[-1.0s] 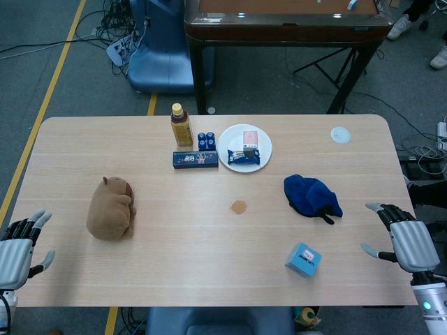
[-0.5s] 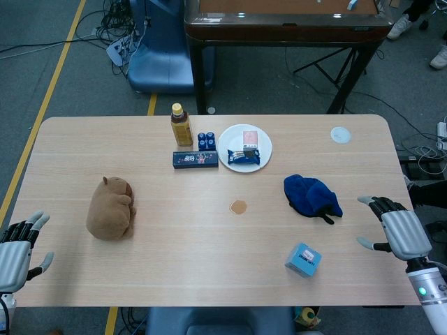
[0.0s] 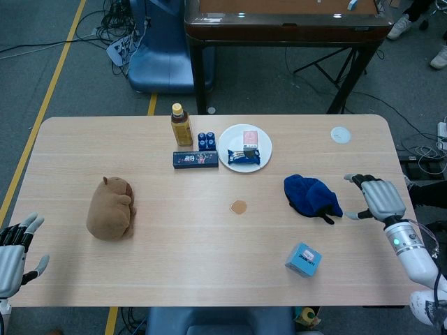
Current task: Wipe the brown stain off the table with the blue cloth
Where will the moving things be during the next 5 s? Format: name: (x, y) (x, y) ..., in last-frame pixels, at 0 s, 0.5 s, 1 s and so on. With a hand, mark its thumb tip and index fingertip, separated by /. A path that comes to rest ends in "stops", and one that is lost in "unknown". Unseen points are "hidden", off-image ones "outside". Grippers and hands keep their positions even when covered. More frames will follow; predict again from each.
blue cloth: (312, 197) (312, 197) (312, 197) (309, 195) (290, 188) (254, 196) (239, 204) (247, 199) (252, 199) (245, 204) (259, 195)
left robot hand: (47, 257)/(43, 219) (47, 258)/(42, 221) (47, 259)/(42, 221) (46, 259)/(42, 222) (43, 259)/(38, 222) (37, 262)/(30, 225) (34, 264)/(27, 227) (35, 266)/(29, 229) stops
right robot hand: (345, 214)/(345, 177) (325, 202)/(325, 171) (318, 209)/(318, 181) (314, 201)/(315, 185) (292, 186)/(293, 174) (259, 193)/(256, 180) (241, 204)/(236, 193) (254, 199)/(249, 188) (259, 197)/(254, 187) (250, 203)/(244, 193) (266, 194)/(261, 183)

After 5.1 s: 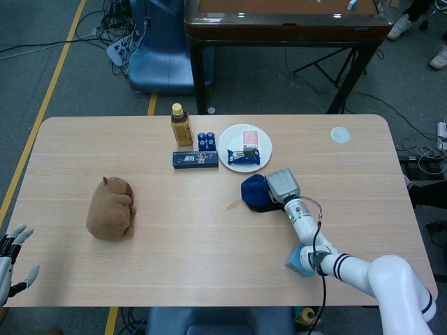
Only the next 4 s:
blue cloth: (262, 193) (242, 204) (222, 214) (240, 199) (243, 205) (240, 212) (270, 197) (297, 186) (299, 186)
left robot hand: (38, 267)/(33, 230) (36, 267)/(31, 230) (35, 268)/(30, 231) (36, 269)/(31, 232) (39, 269)/(34, 233) (39, 270)/(34, 232) (42, 268)/(37, 231) (45, 266)/(41, 230) (46, 265)/(42, 230)
right robot hand: (270, 192)/(265, 181) (246, 202)/(240, 192) (227, 212)/(221, 202) (245, 197)/(239, 187) (247, 204)/(241, 194) (246, 210)/(240, 201) (275, 198)/(270, 187) (304, 193)/(301, 170) (312, 199)/(309, 160)

